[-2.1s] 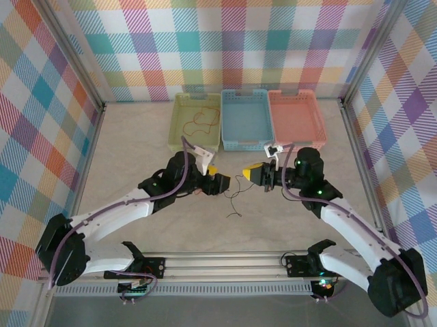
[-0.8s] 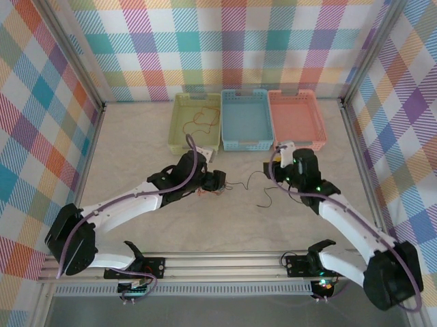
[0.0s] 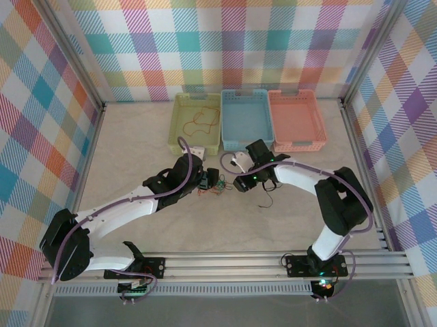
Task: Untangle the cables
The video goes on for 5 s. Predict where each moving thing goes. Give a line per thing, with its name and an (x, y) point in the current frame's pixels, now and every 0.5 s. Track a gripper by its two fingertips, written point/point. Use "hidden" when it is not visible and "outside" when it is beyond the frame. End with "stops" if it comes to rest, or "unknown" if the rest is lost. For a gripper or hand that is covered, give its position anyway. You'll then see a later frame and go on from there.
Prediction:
black cable: (256, 188) (256, 188) (253, 188) (253, 186) (253, 186) (252, 185) (252, 185) (249, 188) (244, 192) (241, 197) (253, 191)
orange cable: (210, 189) (211, 189) (213, 190) (215, 192) (216, 193) (214, 192) (216, 192) (218, 191) (221, 190) (220, 181) (223, 178)
robot's left gripper: (198, 168)/(215, 172) (198, 169)/(215, 172) (204, 171)/(221, 176) (212, 167)/(228, 177) (221, 168)/(232, 180) (223, 171)/(233, 184) (224, 166)/(234, 176) (223, 163)/(233, 172) (222, 164)/(231, 173) (223, 166)/(230, 172) (221, 164)/(228, 170)
robot's right gripper: (237, 184)/(244, 177) (244, 182)/(244, 182) (239, 179)/(239, 178) (235, 176)/(235, 176) (237, 178)/(237, 178) (236, 177)/(236, 177) (236, 178)/(236, 177) (233, 186)/(233, 185) (229, 192)/(229, 192) (230, 198)/(230, 197) (248, 186)/(248, 185)

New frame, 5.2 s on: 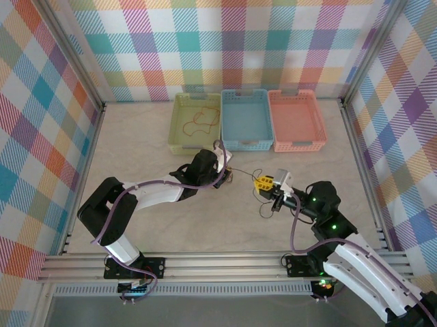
black cable: (258, 189) (265, 183) (254, 134) (252, 85) (244, 117) (236, 119) stops
orange cable: (224, 177) (221, 178) (221, 177) (220, 178) (219, 178) (218, 179) (218, 179) (218, 179) (218, 181) (225, 184) (228, 185)
robot's left gripper: (220, 164)/(227, 170) (217, 162)/(225, 168) (211, 159)/(221, 164) (209, 159)/(219, 164) (208, 158)/(218, 163) (203, 156)/(214, 161) (197, 154)/(208, 157) (197, 154)/(208, 157) (198, 154)/(209, 158) (200, 158)/(215, 164) (206, 162)/(220, 170)
robot's right gripper: (254, 182)/(255, 181) (268, 171)/(268, 170) (259, 117)/(259, 116) (256, 49)/(257, 48) (246, 94)/(255, 94) (242, 121)/(251, 119) (225, 164)/(231, 159) (228, 167)/(231, 164) (229, 169)/(229, 169) stops

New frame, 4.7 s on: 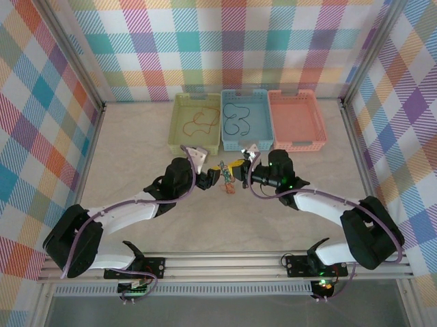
orange cable: (229, 185) (227, 187) (226, 188) (225, 189) (225, 189) (222, 189) (220, 190) (219, 190) (234, 199) (238, 191) (242, 172)
green cable: (226, 174) (225, 178) (224, 179) (223, 180) (223, 182) (220, 181) (218, 182) (216, 184) (221, 188) stops
robot's left gripper: (202, 160)/(217, 167) (209, 164)/(223, 173) (214, 165)/(228, 174) (212, 165)/(226, 174) (209, 164)/(223, 172) (207, 163)/(220, 170) stops
robot's right gripper: (229, 166)/(229, 166) (228, 168)/(229, 168) (227, 170)/(227, 170) (225, 173)/(225, 172) (224, 175)/(224, 175) (222, 178)/(223, 177) (222, 181)/(222, 181) (227, 182)/(227, 181) (235, 182)/(235, 181) (244, 173)/(244, 173) (252, 154)/(252, 154)

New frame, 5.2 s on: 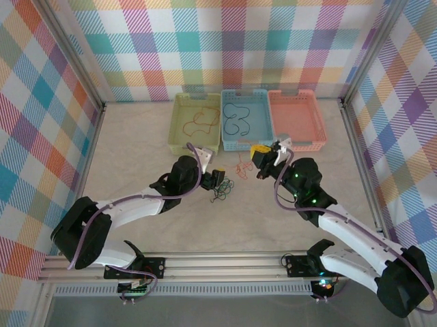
orange cable: (244, 163) (241, 155) (233, 152) (227, 146) (222, 142) (228, 134) (236, 131) (229, 142) (220, 142) (218, 143) (216, 146)
robot's left gripper: (208, 162)/(222, 170) (218, 167)/(231, 178) (220, 168)/(233, 179) (220, 167)/(234, 178) (221, 168)/(231, 176) (226, 172)/(227, 172) (222, 168)/(233, 177) (221, 166)/(234, 178) (219, 165)/(233, 176) (221, 167)/(230, 174) (217, 166)/(231, 175)
robot's right gripper: (252, 148)/(252, 147) (248, 124)/(249, 124) (241, 123)/(241, 123) (237, 120)/(237, 120) (232, 118)/(232, 118) (242, 107)/(242, 107) (247, 107)/(247, 107) (238, 118)/(238, 118) (231, 120)/(231, 120) (228, 122)/(228, 122) (224, 125)/(224, 125)

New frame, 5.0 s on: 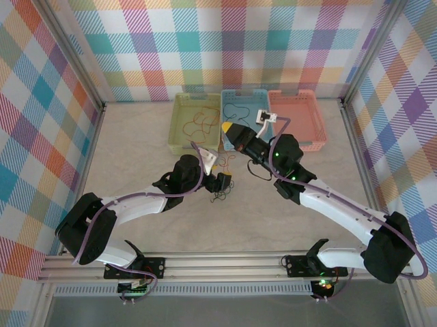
orange cable: (216, 146) (211, 149) (209, 149) (211, 143) (220, 136) (247, 132) (286, 136) (294, 136) (299, 136) (294, 137) (263, 148)
robot's left gripper: (218, 166)/(231, 175) (215, 164)/(228, 173) (214, 164)/(226, 172) (217, 166)/(221, 168) (219, 166)/(219, 167) (218, 167)/(218, 167) (218, 166)/(219, 167) (212, 163)/(213, 163) (183, 157)/(184, 157) (188, 159)/(189, 159) (214, 162)/(214, 162)
robot's right gripper: (224, 125)/(224, 125) (223, 125)/(223, 125) (216, 129)/(216, 129) (220, 121)/(220, 121) (226, 118)/(226, 119) (285, 102)/(286, 102) (348, 107)/(349, 107) (375, 111)/(375, 112) (396, 114)/(396, 115) (380, 118)/(381, 119) (305, 125)/(305, 125)

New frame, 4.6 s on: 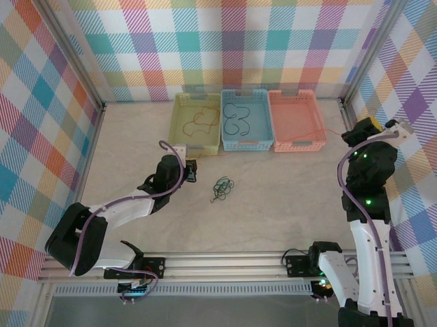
orange cable: (291, 138) (257, 152) (231, 169) (231, 174) (241, 186) (248, 193) (247, 193) (246, 194) (242, 189) (240, 173) (236, 159)
robot's left gripper: (193, 160)/(194, 160) (217, 162)/(218, 163) (231, 161)/(232, 162) (229, 168)/(231, 169) (235, 177)/(239, 179) (247, 188)/(256, 193) (244, 195)/(256, 204) (241, 196)/(251, 205) (246, 200)/(246, 200) (247, 178)/(247, 178) (235, 142)/(236, 143)
robot's right gripper: (370, 117)/(371, 117) (284, 133)/(284, 133) (238, 157)/(238, 157) (238, 164)/(238, 164) (250, 170)/(256, 169) (270, 168)/(281, 169) (280, 166)/(292, 168) (281, 166)/(293, 168) (282, 166)/(295, 168) (287, 167)/(299, 169) (286, 167)/(299, 170)

